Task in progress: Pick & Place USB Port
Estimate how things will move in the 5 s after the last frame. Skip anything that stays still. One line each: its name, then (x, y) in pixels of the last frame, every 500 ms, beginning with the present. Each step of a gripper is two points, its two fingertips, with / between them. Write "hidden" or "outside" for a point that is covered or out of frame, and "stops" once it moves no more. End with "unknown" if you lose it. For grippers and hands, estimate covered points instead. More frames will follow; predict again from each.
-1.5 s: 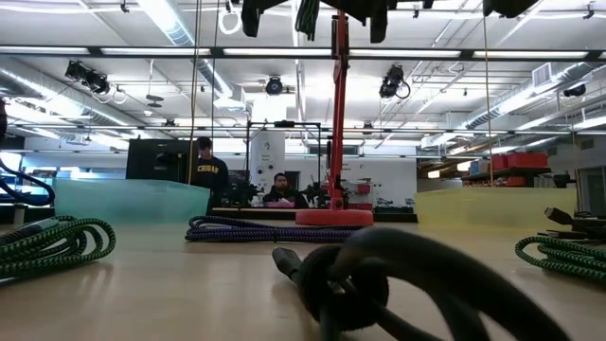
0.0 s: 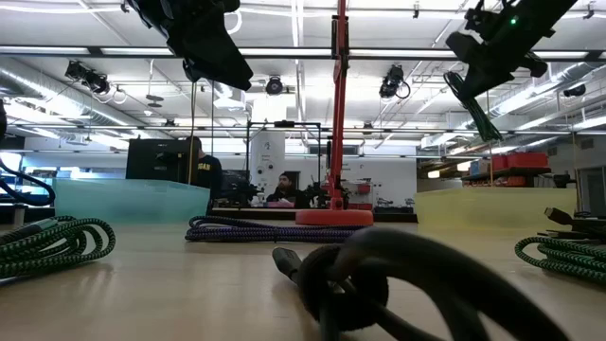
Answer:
purple braided cable: (273, 231) (273, 231) (273, 231) (273, 231) (273, 231) (273, 231) (274, 216) (282, 139) (278, 23) (305, 16) (331, 36)
robot's left gripper: (249, 88)/(251, 78) (249, 88)/(250, 79) (249, 88)/(250, 79) (242, 110)/(240, 100) (259, 174)/(255, 169) (267, 216)/(264, 216) (267, 247)/(265, 250) (278, 169)/(278, 169) (286, 23)/(287, 21) (315, 12)/(316, 9) (339, 33)/(340, 30)
robot's right gripper: (460, 99)/(461, 99) (486, 146)/(487, 146) (477, 156)/(493, 154) (411, 119)/(425, 132) (381, 66)/(387, 89) (358, 67)/(364, 91) (354, 62)/(359, 88) (357, 76)/(363, 100) (353, 23)/(353, 51) (353, 7)/(354, 36) (353, 8)/(354, 37)

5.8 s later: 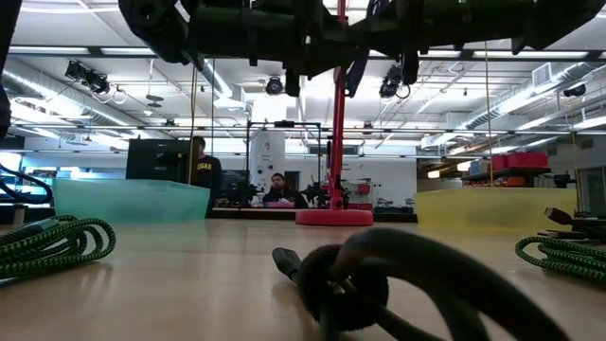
purple braided cable: (364, 49) (419, 97) (473, 142) (481, 163) hidden hidden hidden hidden hidden hidden hidden
robot's left gripper: (367, 48)/(371, 36) (337, 82)/(343, 71) (267, 131)/(267, 125) (264, 131)/(264, 125) (264, 131)/(264, 125) (249, 144)/(249, 139) (181, 157)/(179, 147) outside outside outside outside
robot's right gripper: (346, 36)/(347, 38) (401, 90)/(401, 91) (456, 129)/(457, 130) (465, 160)/(466, 160) (454, 167)/(471, 167) (398, 124)/(407, 137) (390, 66)/(392, 91) outside/(380, 14) outside/(379, 16) outside/(379, 14) outside/(378, 11)

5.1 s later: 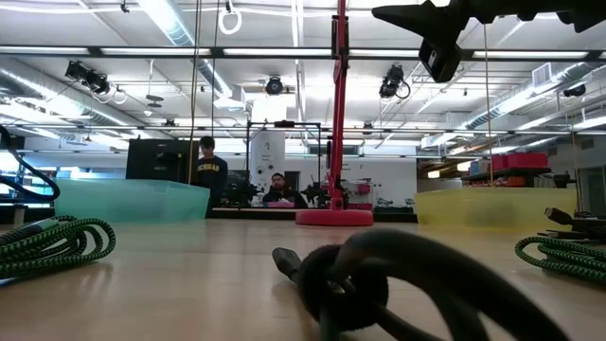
black USB cable: hidden (62, 79) (111, 102) (131, 121) (145, 139) hidden hidden hidden hidden hidden hidden
robot's left gripper: outside (80, 88)/(81, 86) (126, 97)/(129, 96) (110, 139)/(113, 138) (138, 145)/(141, 144) (138, 157)/(141, 157) (147, 161)/(159, 160) (186, 149)/(195, 137) (169, 140)/(176, 121) (105, 156)/(113, 123) (49, 210)/(56, 168)

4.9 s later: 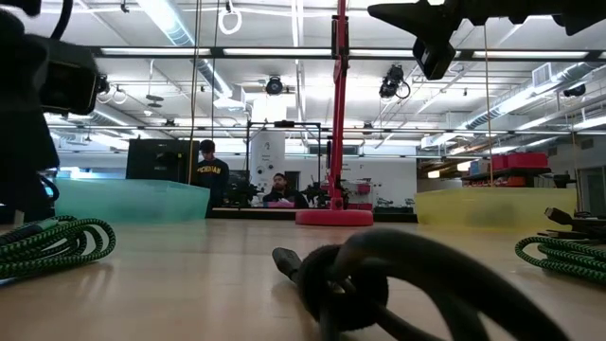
green braided cable: (42, 248) (48, 251) (52, 253) (54, 230) (132, 127) (309, 29) (360, 33) (401, 40) (411, 58) (444, 76) (477, 93)
robot's left gripper: (41, 212)/(48, 172) (39, 263)/(46, 234) (90, 248)/(101, 221) (87, 234)/(87, 233) (219, 27)/(219, 27) outside outside outside outside (270, 21)/(270, 16) (202, 51)/(201, 45)
robot's right gripper: outside/(374, 10) outside/(374, 9) outside/(374, 10) outside/(374, 11) outside/(378, 11) outside/(374, 5) outside/(369, 17) outside/(355, 4) (368, 22)/(367, 25) (413, 48)/(414, 50) (460, 80)/(462, 81)

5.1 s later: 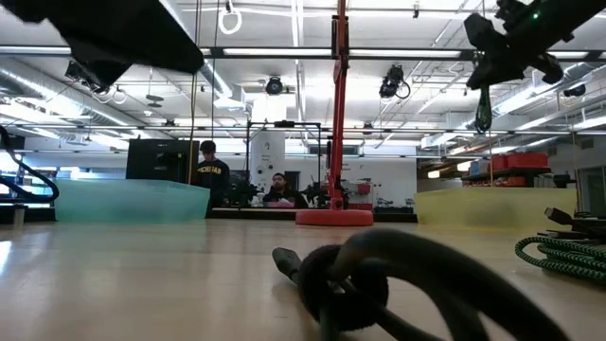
green braided cable: (484, 97) (507, 117) (508, 161) (499, 219) stops
black USB cable: (580, 227) (580, 227) (580, 227) (580, 227) (580, 227) (580, 227) (580, 227) (580, 227) (553, 191) (484, 99) (415, 8)
robot's left gripper: (204, 67)/(204, 62) (224, 71)/(223, 65) (225, 70)/(224, 64) (224, 70)/(224, 64) (225, 70)/(225, 65) (225, 70)/(225, 65) (225, 71)/(225, 65) (225, 71)/(224, 65) (225, 71)/(224, 65) (263, 55)/(264, 51) outside
robot's right gripper: (467, 86)/(469, 87) (489, 111)/(491, 112) (491, 117)/(504, 119) (480, 120)/(495, 123) (457, 116)/(460, 128) (534, 129)/(528, 143) (565, 181)/(555, 192) (576, 223)/(562, 225) (557, 232)/(556, 232) (437, 119)/(437, 120) outside

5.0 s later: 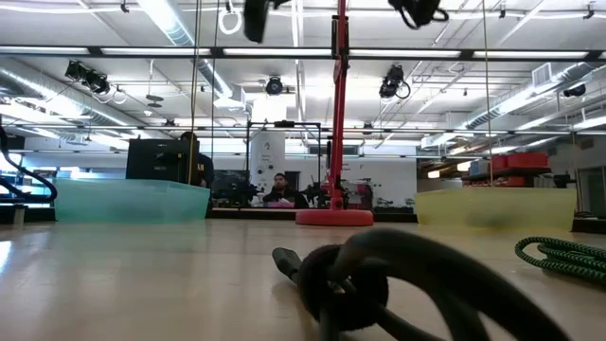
black USB cable: (415, 8) hidden hidden hidden (236, 59) (198, 79) (135, 113) (127, 150) (139, 174) (152, 199) (153, 212)
robot's left gripper: outside outside outside outside (308, 47)/(309, 46) (195, 66)/(196, 66) (145, 108)/(146, 107) (132, 137)/(134, 137) (151, 137)/(152, 136) (144, 138)/(156, 134) (196, 115)/(202, 105)

